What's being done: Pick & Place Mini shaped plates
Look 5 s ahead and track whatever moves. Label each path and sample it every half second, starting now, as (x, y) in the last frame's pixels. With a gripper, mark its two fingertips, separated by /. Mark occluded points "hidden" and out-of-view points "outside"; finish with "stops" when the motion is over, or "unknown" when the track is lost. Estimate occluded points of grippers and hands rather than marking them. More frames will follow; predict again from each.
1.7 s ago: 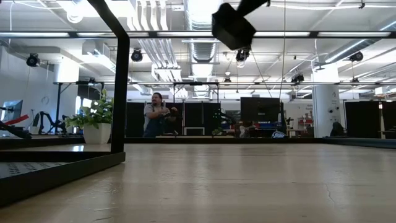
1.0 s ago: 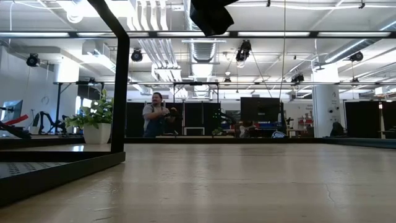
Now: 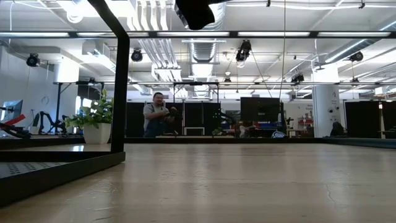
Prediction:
black mini shaped plate: (195, 9) (194, 9) (194, 9) (193, 9) (193, 9) (192, 9) (189, 8) (184, 14) (160, 36) (97, 32) hidden
robot's left gripper: outside outside (175, 1)/(180, 2) (176, 6)/(176, 6) (176, 6)/(176, 6) (175, 6)/(175, 6) (174, 7)/(174, 7) (170, 13)/(170, 13) (151, 27)/(151, 27) (109, 35)/(109, 35) (27, 22)/(27, 22)
robot's right gripper: (201, 4)/(201, 4) (201, 5)/(201, 5) (201, 4)/(201, 4) (201, 4)/(201, 4) (201, 4)/(201, 4) (201, 4)/(201, 4) (200, 4)/(202, 4) outside outside outside outside

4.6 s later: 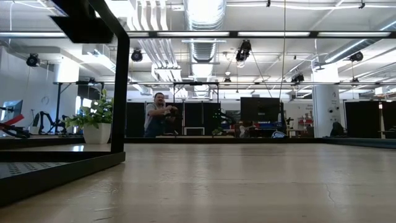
robot's left gripper: (99, 33)/(99, 33) outside outside outside outside outside outside outside outside outside outside

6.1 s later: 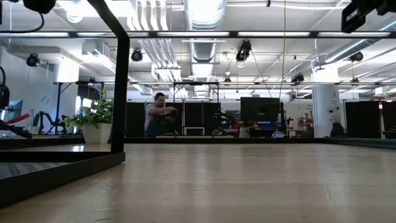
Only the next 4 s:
robot's left gripper: outside outside (45, 16)/(45, 16) (50, 21)/(50, 21) stops
robot's right gripper: outside (325, 20)/(325, 20) (323, 33)/(323, 33) (323, 41)/(323, 41) stops

